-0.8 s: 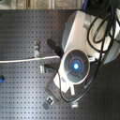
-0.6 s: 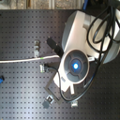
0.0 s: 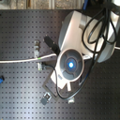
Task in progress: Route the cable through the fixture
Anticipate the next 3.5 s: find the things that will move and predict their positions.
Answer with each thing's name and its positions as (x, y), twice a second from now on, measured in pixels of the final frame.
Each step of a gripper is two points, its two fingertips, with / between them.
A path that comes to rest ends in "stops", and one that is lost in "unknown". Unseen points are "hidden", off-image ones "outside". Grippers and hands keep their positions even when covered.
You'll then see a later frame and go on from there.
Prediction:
white cable: (61, 56) (61, 54) (61, 53) (61, 52) (60, 50) (60, 49) (60, 49) (60, 51)
robot's right gripper: (67, 62)/(67, 61) (66, 58)/(67, 56) (63, 55)/(63, 54) (62, 54)/(62, 53) (61, 52)/(61, 51) (61, 51)/(61, 50) (59, 51)/(59, 50) (60, 52)/(61, 51)

